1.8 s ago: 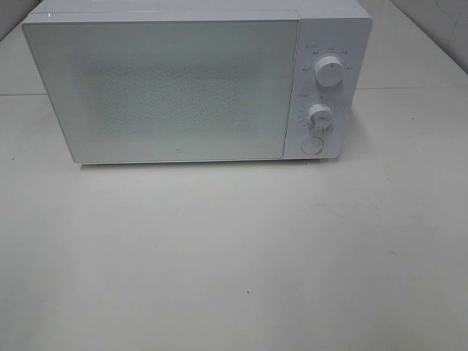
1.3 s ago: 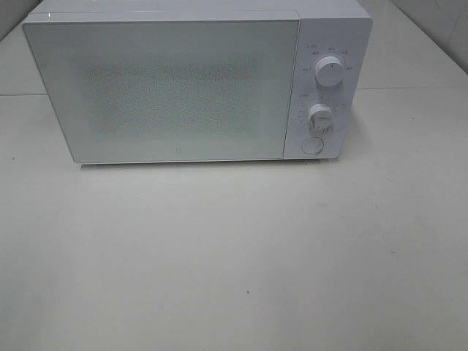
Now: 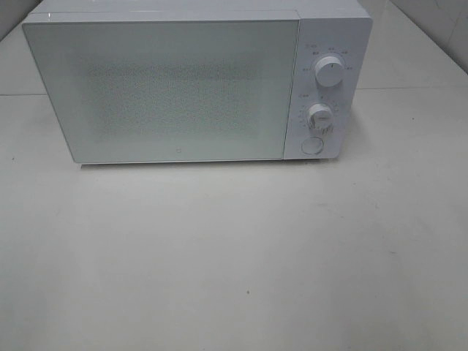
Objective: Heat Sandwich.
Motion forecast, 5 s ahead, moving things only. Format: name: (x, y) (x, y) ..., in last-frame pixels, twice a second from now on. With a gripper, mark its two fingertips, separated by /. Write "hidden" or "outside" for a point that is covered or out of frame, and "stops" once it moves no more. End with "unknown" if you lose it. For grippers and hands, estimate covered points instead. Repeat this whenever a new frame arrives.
black robot gripper: outside outside (439, 76)/(446, 72) (407, 100)/(414, 96) (374, 124)/(382, 121) (348, 140)/(355, 137) (331, 149)/(339, 146) (327, 148)/(333, 152) (344, 151)/(345, 170) (350, 160)/(350, 175) (344, 156)/(345, 164)

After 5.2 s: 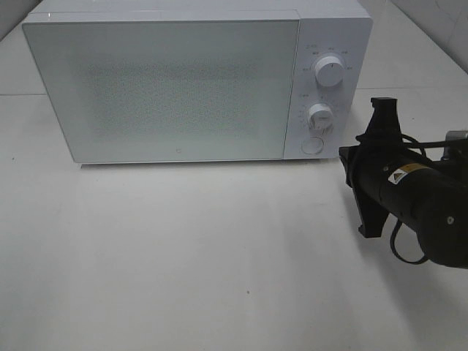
white microwave door: (168, 92) (168, 92) (168, 92) (168, 92) (168, 92) (168, 92) (140, 137) (104, 165) (92, 173) stops
black robot gripper: (341, 150)/(342, 157) (320, 150)/(322, 156) (314, 144)/(316, 151) (311, 144)/(312, 150) (310, 143)/(311, 149) (309, 142)/(310, 148) (308, 142)/(309, 148) (308, 141)/(309, 147) (310, 142)/(311, 149) (316, 146)/(318, 153) (316, 155)/(318, 161)

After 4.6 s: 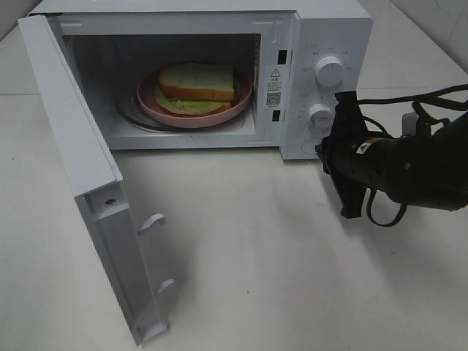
black robot gripper: (317, 147)/(319, 154) (315, 157)/(318, 163) (310, 169)/(316, 175) (303, 186)/(310, 191) (312, 204)/(319, 210) (325, 216)/(333, 221) (339, 228)/(347, 231) (327, 199)/(336, 202) (289, 170)/(296, 170) (250, 150)/(256, 144) (224, 145)/(229, 129)

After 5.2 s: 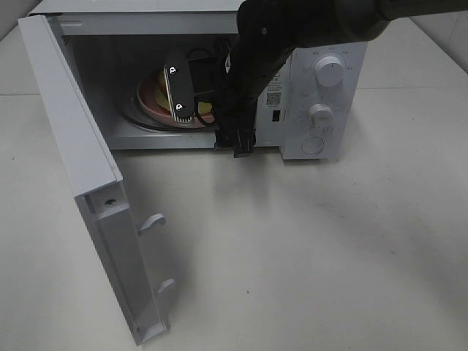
pink plate: (195, 98) (195, 98) (195, 98) (195, 97) (195, 98) (195, 106) (191, 108) (194, 110) (211, 113) (242, 120) (280, 130)
sandwich with lettuce: (196, 88) (196, 88) (196, 88) (196, 88) (196, 90) (194, 98) (190, 100) (193, 102) (209, 105) (240, 111) (278, 120)
black robot gripper: (216, 144)/(219, 124) (206, 140)/(209, 115) (203, 131)/(205, 113) (204, 124)/(205, 116) (207, 123)/(207, 117) (215, 131)/(215, 126) (220, 134)/(220, 128) (231, 137)/(232, 131) (254, 140)/(255, 133) (294, 149)/(295, 141) (342, 160)/(343, 151)

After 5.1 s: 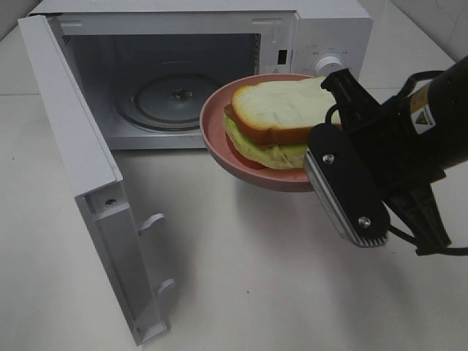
pink plate: (288, 132) (347, 143) (404, 152) (448, 150) (465, 170) (466, 183) (467, 175) hidden hidden hidden hidden
sandwich with lettuce: (285, 122) (345, 133) (392, 143) hidden hidden hidden hidden hidden hidden hidden hidden
black robot gripper: (351, 162)/(352, 154) (414, 178)/(415, 169) (464, 190)/(466, 181) outside outside outside outside outside outside outside outside

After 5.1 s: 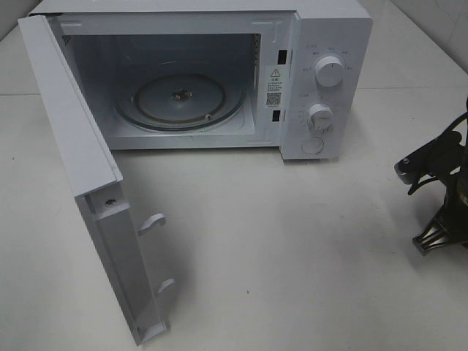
black robot gripper: outside (450, 230)/(467, 209) (447, 220)/(467, 198) (444, 209)/(466, 186) outside outside outside outside outside outside outside

